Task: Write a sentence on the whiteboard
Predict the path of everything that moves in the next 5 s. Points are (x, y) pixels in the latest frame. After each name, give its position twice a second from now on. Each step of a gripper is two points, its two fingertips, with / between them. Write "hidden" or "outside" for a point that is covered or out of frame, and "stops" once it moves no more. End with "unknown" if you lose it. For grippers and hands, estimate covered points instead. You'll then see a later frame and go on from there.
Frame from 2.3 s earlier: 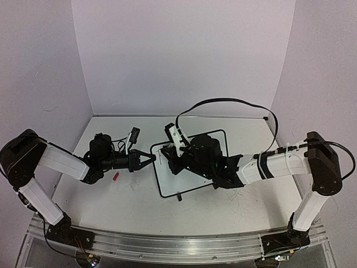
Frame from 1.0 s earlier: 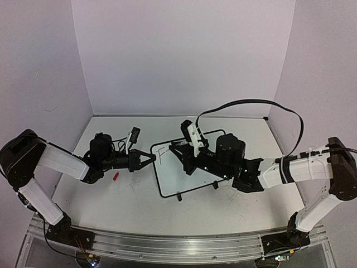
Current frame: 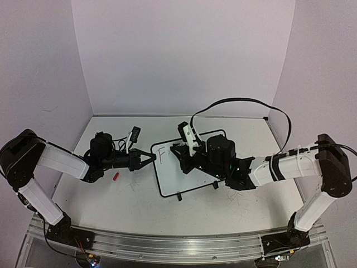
robot's right gripper: (172, 148)/(174, 146) (172, 149)/(174, 147) (171, 146)/(173, 145) (170, 148)/(172, 147) (171, 152)/(173, 151) (171, 154)/(173, 152) (173, 152)/(175, 151) (173, 148)/(175, 147) (173, 147)/(175, 146) (176, 154)/(178, 152) (176, 145)/(178, 144)

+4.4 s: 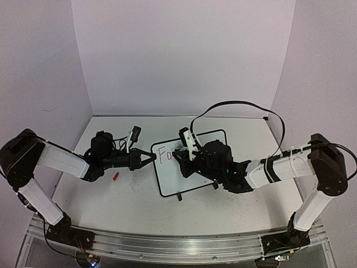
red whiteboard marker: (178, 151) (179, 150) (180, 149) (180, 147) (180, 146) (180, 145) (180, 144) (182, 143) (181, 145) (180, 146) (181, 148)
robot's right gripper: (174, 152)/(176, 151) (176, 146)/(178, 145) (177, 145)/(179, 144) (176, 148)/(178, 147) (176, 145)/(177, 144) (175, 145)/(177, 143) (176, 144)/(178, 143) (177, 144)/(179, 143) (176, 147)/(178, 146) (176, 147)/(178, 146) (177, 151)/(179, 149)

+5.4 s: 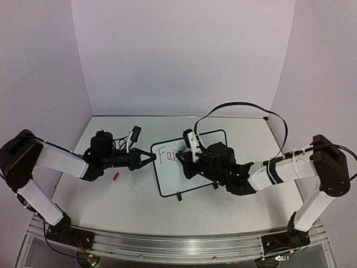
red whiteboard marker: (182, 152) (186, 138) (184, 138) (184, 139) (185, 142) (186, 145) (188, 147) (185, 145) (184, 144) (191, 142) (188, 138)
robot's right gripper: (178, 154)/(179, 153) (181, 140)/(183, 139) (179, 140)/(181, 139) (179, 139)/(181, 138) (180, 144)/(182, 143) (181, 148)/(183, 147) (182, 152)/(184, 151) (178, 147)/(180, 146) (180, 146)/(181, 144) (186, 144)/(188, 143) (183, 139)/(185, 138)

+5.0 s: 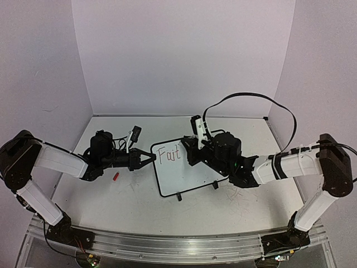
red whiteboard marker: (187, 138) (188, 141) (188, 145) (189, 148) (189, 147) (190, 141) (191, 142) (192, 145) (199, 139) (198, 138) (193, 141)
robot's right gripper: (183, 139)/(184, 138) (183, 139)/(185, 138) (184, 144)/(186, 143) (184, 150)/(186, 150) (184, 148)/(186, 148) (185, 142)/(187, 141) (187, 143)/(189, 142) (187, 147)/(189, 146) (192, 149)/(194, 148) (189, 139)/(191, 138) (188, 143)/(190, 142)

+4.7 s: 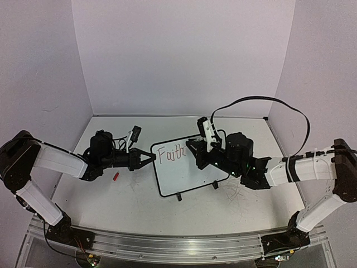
red whiteboard marker: (193, 141) (194, 142) (195, 142) (199, 144) (199, 140) (198, 136) (198, 135) (199, 136) (199, 139) (199, 142) (199, 145)
robot's right gripper: (188, 142)/(189, 141) (188, 144)/(190, 143) (189, 144)/(191, 143) (194, 145)/(196, 144) (196, 143)/(198, 142) (192, 136)/(194, 135) (193, 136)/(195, 135) (194, 137)/(196, 137) (194, 141)/(196, 140) (194, 143)/(196, 142) (194, 146)/(196, 145)

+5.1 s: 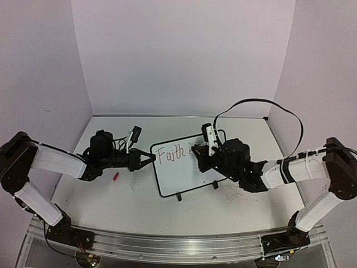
red whiteboard marker: (199, 146) (200, 144) (203, 139) (202, 139) (202, 141) (202, 145) (202, 144) (202, 140) (205, 137) stops
robot's right gripper: (193, 147)/(195, 147) (196, 145)/(198, 144) (197, 142)/(199, 141) (197, 140)/(199, 140) (197, 144)/(199, 143) (197, 146)/(199, 145) (197, 147)/(199, 147) (197, 143)/(199, 142) (199, 138)/(201, 138) stops

